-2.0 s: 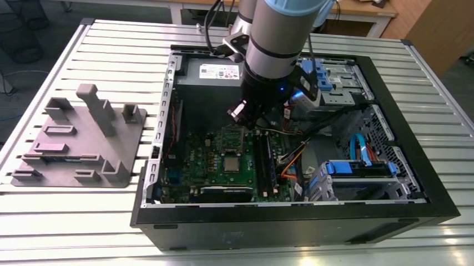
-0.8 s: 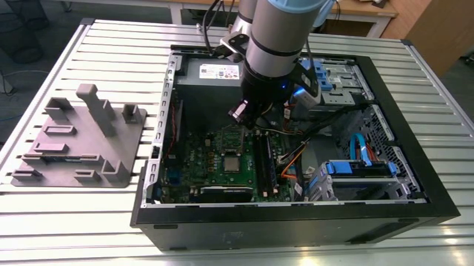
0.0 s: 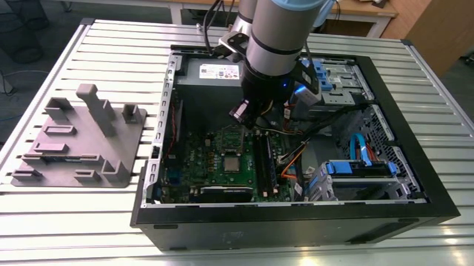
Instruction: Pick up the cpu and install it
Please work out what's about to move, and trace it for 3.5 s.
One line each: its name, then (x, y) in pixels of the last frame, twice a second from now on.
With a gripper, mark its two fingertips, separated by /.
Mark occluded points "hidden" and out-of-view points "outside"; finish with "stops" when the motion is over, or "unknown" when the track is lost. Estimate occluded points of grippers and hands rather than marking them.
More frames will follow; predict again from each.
gripper: (251, 128)/(251, 128) (251, 128)/(251, 128) (252, 128)/(251, 128) (252, 128)/(251, 128) (252, 130)/(252, 130) (252, 132)/(252, 132) (252, 136)/(252, 136) (253, 140)/(253, 140)

